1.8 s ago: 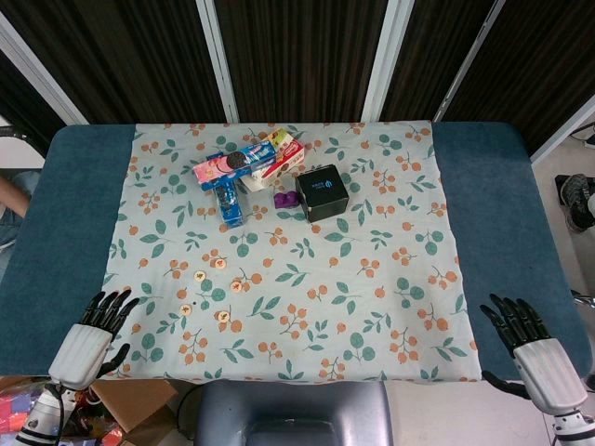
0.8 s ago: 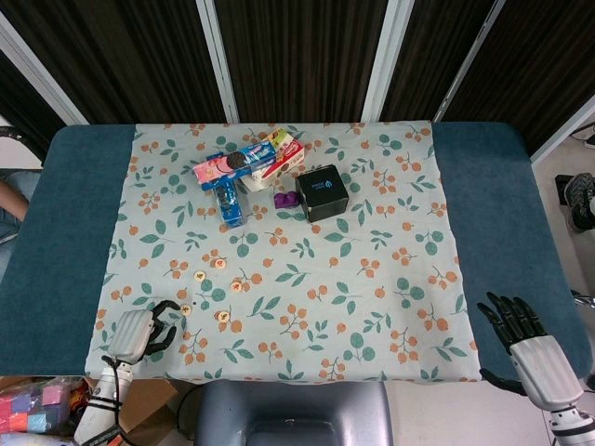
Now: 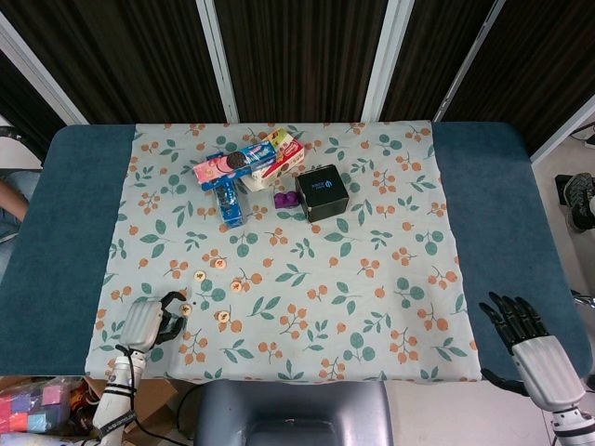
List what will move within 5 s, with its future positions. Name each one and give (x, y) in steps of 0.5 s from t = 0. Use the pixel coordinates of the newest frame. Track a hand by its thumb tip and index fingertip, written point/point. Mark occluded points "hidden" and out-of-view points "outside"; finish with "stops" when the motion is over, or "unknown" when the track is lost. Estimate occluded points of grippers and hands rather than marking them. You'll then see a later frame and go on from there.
round wooden chess piece, dark character: (186, 309) (186, 309) (187, 310) (191, 295) (197, 281) (200, 275) (200, 275) (200, 275) hidden hidden hidden
left robot hand: (182, 319)/(185, 300) (184, 318)/(187, 302) (186, 318)/(189, 304) (191, 302)/(193, 288) (197, 288)/(199, 275) (200, 281)/(201, 269) (201, 282)/(202, 266) (207, 277)/(209, 258) (217, 274)/(219, 255) stops

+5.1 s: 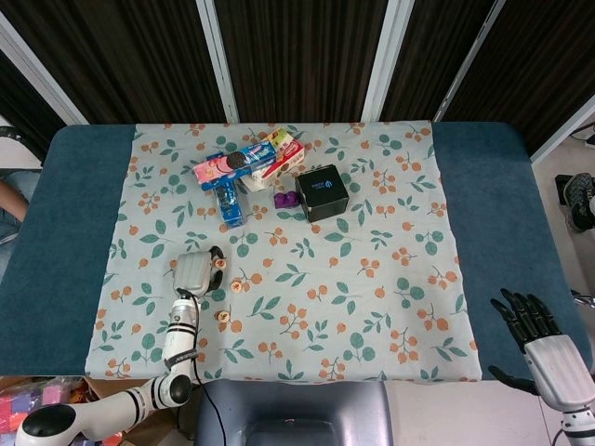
round wooden chess piece, red character: (220, 264) (220, 264) (218, 262) (204, 271) (201, 273) (200, 274) (199, 273) hidden (199, 273) stops
left robot hand: (220, 271)/(222, 257) (219, 271)/(221, 258) (218, 270)/(220, 257) (204, 278)/(206, 265) (201, 280)/(203, 267) (199, 281)/(201, 268) (198, 281)/(202, 263) (215, 289)/(220, 267) (231, 295)/(235, 274) (234, 294)/(237, 280) (234, 295)/(237, 282)

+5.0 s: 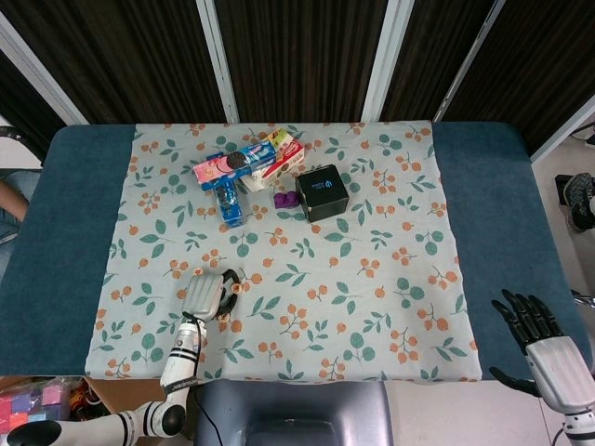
round wooden chess piece, red character: (236, 288) (212, 263) (199, 268) stops
round wooden chess piece, dark character: (223, 317) (223, 317) (223, 317) (223, 317) (223, 317) (223, 317) (223, 317) (224, 318) (223, 319) (212, 290) (202, 263)
left robot hand: (234, 295)/(237, 282) (211, 270)/(213, 256) (198, 275)/(200, 262) (197, 278)/(200, 264) (201, 282)/(204, 265) (210, 304)/(215, 284) (217, 321)/(222, 303) (221, 327)/(225, 312) (221, 326)/(225, 312) (211, 298)/(214, 284) (201, 270)/(202, 257)

